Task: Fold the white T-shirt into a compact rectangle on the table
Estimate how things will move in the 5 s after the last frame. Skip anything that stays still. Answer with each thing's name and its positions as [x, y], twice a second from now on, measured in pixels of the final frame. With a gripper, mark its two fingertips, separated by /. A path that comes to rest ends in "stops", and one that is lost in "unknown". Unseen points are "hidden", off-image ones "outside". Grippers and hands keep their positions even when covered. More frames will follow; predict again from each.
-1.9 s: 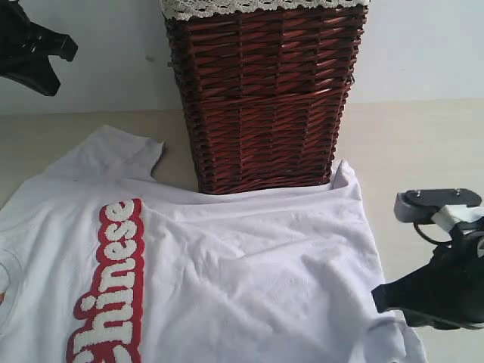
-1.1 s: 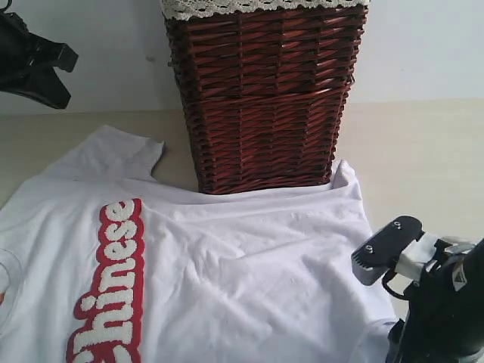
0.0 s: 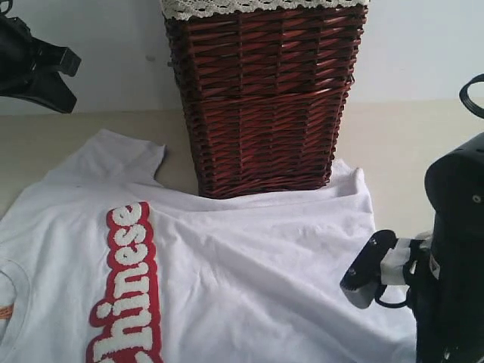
robot's left gripper: [71, 107]/[71, 107] [71, 107]/[71, 107] [72, 115]/[72, 115] [73, 115]/[73, 115] [74, 114]/[74, 115] [108, 127]/[108, 128] [140, 169]/[141, 169] [137, 248]/[137, 248] [164, 276]/[164, 276] [188, 312]/[188, 313] [189, 307]/[190, 307]
robot's right gripper: outside [469, 358]/[477, 306] outside/[427, 325] [403, 361]/[408, 330] [421, 341]/[421, 337] [449, 342]/[445, 305] outside/[388, 348] outside [443, 345]/[451, 331] outside/[468, 333] [470, 323]/[472, 315]

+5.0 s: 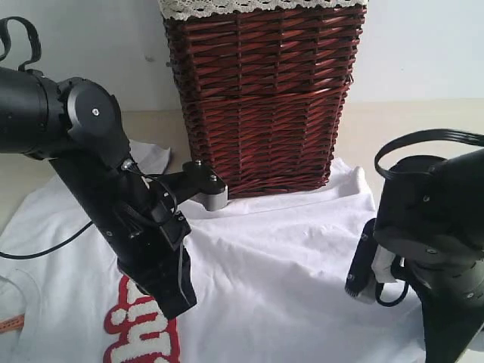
white T-shirt: [206, 271] [206, 272] [206, 272] [206, 272] [207, 275] [206, 276] [206, 276] [206, 276] [200, 274] [183, 270] [183, 270]
robot's left gripper: [189, 307]/[190, 307] [246, 349]/[246, 349] outside outside outside outside [210, 263]/[210, 264] [54, 303]/[54, 303] outside outside [98, 153]/[98, 153]
robot's right gripper: [470, 323]/[472, 315] [421, 273]/[433, 252] [374, 206]/[374, 205] [337, 218]/[337, 218] [337, 219]/[337, 219] [344, 219]/[344, 219] [374, 199]/[385, 194] [358, 135]/[378, 130] [357, 125]/[378, 120] [372, 210]/[392, 204] [361, 301]/[361, 300]

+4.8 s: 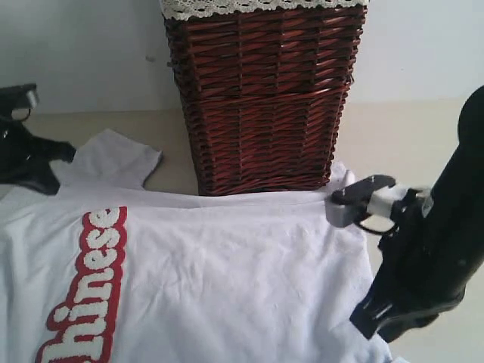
white T-shirt: [183, 270] [183, 270] [184, 270] [192, 271] [200, 272] [204, 272] [204, 272] [210, 271] [224, 269] [235, 265] [235, 264]
brown wicker basket: [265, 95] [265, 95] [266, 94] [283, 93] [300, 92] [315, 91] [322, 92] [336, 92] [361, 91] [385, 87] [380, 84]
robot's left gripper: [55, 190]/[56, 190] [107, 122]/[108, 122] [8, 104]/[8, 104] [4, 95]/[5, 95] [14, 97]/[14, 97] [16, 96]/[17, 95] [19, 95]/[19, 95] [17, 94]/[18, 94] [12, 93]/[13, 92] [24, 102]/[24, 102] [121, 155]/[121, 155]
robot's right gripper: [378, 332]/[379, 332] [290, 153]/[290, 153] [165, 115]/[166, 115] [245, 136]/[245, 136] [398, 110]/[398, 110] [439, 62]/[440, 62] [279, 133]/[279, 133] [310, 143]/[311, 142] [362, 126]/[362, 126] [445, 70]/[445, 70] [439, 42]/[440, 42]

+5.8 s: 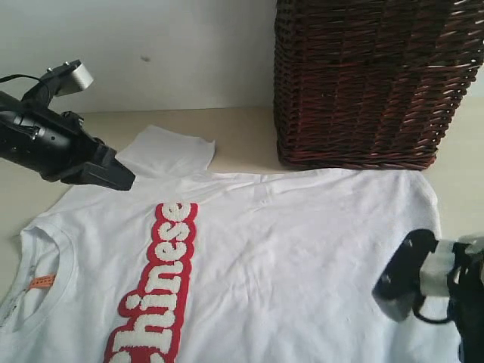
white T-shirt: [236, 263] [237, 263] [238, 263] [239, 263] [241, 250] [244, 236] [267, 219] [343, 211] [366, 230] [369, 237] [302, 263]
brown wicker basket: [374, 80] [374, 80] [374, 80] [374, 80] [371, 82] [368, 83] [358, 87] [334, 93] stops
robot's left gripper: [130, 184]/[130, 184] [137, 174]/[138, 174] [138, 173]/[139, 173] [140, 169]/[140, 169] [139, 167]/[139, 167] [138, 166]/[139, 166] [137, 166]/[137, 166] [136, 164]/[137, 164] [186, 267]/[190, 276] [257, 346]/[257, 346] outside
robot's right gripper: outside outside outside outside [455, 295]/[454, 292] [439, 152]/[440, 148] [465, 3]/outside outside outside outside outside

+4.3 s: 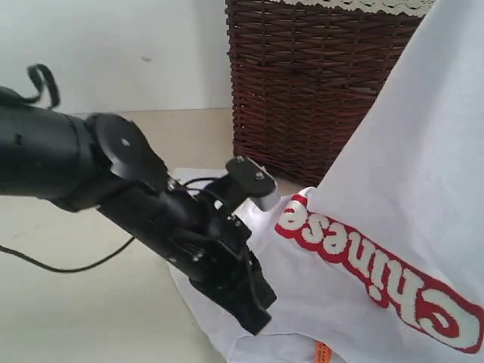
white T-shirt: [371, 234] [367, 242] [204, 295] [204, 299] [204, 304] [198, 303] [193, 303] [189, 302] [189, 302] [167, 292] [151, 284]
brown wicker basket: [336, 95] [336, 95] [336, 95] [336, 95] [336, 95] [350, 89] [364, 82] [372, 79] stops
robot's left gripper: [268, 302]/[271, 307] [230, 361]/[230, 361] [33, 349]/[33, 350] outside outside [29, 351]/[29, 352] [11, 340]/[12, 341] outside outside [36, 283]/[36, 283] [86, 168]/[87, 168]
robot's right gripper: outside outside outside outside [450, 88]/[451, 88] [416, 95]/[416, 95] [400, 87]/[400, 87] [462, 56]/[462, 56] [438, 95]/[438, 95] [436, 97]/[437, 97] [363, 159]/[374, 156]

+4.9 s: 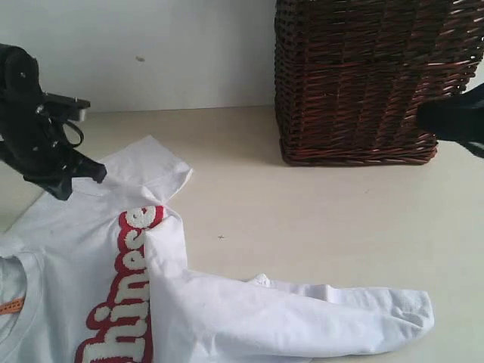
robot's left gripper: [67, 195]/[68, 195] [84, 161]/[85, 161] [81, 185]/[81, 185] [100, 193]/[101, 193] [103, 192]/[104, 192] [103, 194]/[104, 194] [105, 195]/[106, 195] [107, 197]/[107, 197] stops
robot's right gripper: [413, 120]/[414, 120] [312, 246]/[332, 235] [313, 246]/[332, 235] [332, 288]/[333, 288] [302, 316]/[320, 292] [340, 245]/[340, 245] [306, 266]/[325, 237] [314, 302]/[316, 296] [308, 263]/[309, 260] [306, 328]/[309, 320] [276, 327]/[276, 325]

